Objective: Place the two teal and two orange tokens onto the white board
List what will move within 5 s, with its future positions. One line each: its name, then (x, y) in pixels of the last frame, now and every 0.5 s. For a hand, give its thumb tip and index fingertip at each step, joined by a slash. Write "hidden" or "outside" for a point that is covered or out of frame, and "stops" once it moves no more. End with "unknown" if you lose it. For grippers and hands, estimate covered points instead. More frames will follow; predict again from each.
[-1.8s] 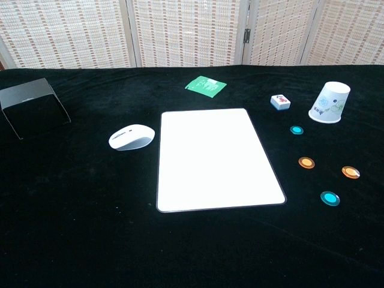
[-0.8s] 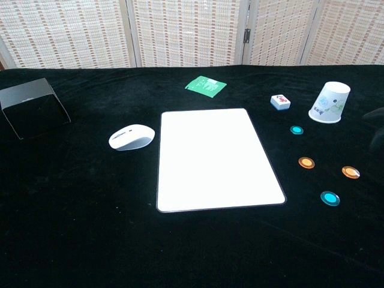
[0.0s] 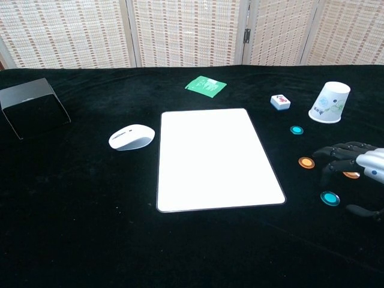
teal round token: (330, 198) (328, 196) (330, 195) (311, 182) (251, 173) (212, 180) (206, 184) stops
five-fingered robot hand: (347, 208)/(323, 187) (336, 206)/(317, 190) (334, 205)/(319, 191) (315, 193)/(300, 179) (255, 183)/(241, 172) (215, 185)/(188, 161) (248, 141)/(226, 115) (313, 124)/(302, 102) (302, 134)/(291, 121) (298, 135)/(289, 125) (298, 131)/(289, 122)

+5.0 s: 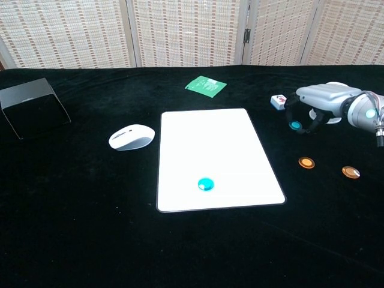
teal round token: (295, 125) (247, 146) (227, 173) (229, 176) (228, 179) stops
orange round token: (307, 163) (307, 163) hidden hidden hidden (307, 163) (307, 163) (308, 163) (281, 153) (231, 146) (203, 149)
five-fingered robot hand: (298, 131)/(289, 122) (251, 154)/(238, 144) (232, 181)/(217, 172) (235, 183)/(220, 175) (269, 160)/(252, 149) (298, 155)/(281, 143) (314, 169)/(298, 156) (314, 170)/(300, 158) (285, 160)/(273, 150) (235, 153)/(223, 144) (209, 152)/(193, 138)

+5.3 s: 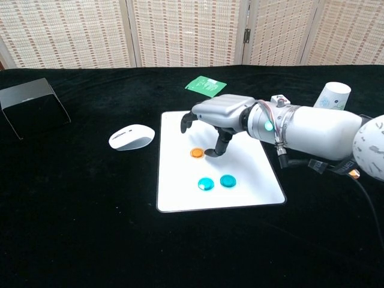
orange round token: (351, 172) (351, 172) (351, 172) (351, 172) (351, 172) (350, 173) (326, 159) (258, 144) (225, 146) (218, 150) (217, 152)
five-fingered robot hand: (205, 152)/(183, 132) (273, 130)/(256, 117) (347, 161)/(327, 143) (373, 176)/(354, 158) (362, 179)/(344, 164) (358, 181)/(343, 168) (332, 167)/(319, 154) (263, 151)/(251, 141) (230, 152)/(219, 143) (223, 154)/(210, 143) (247, 127)/(227, 102)

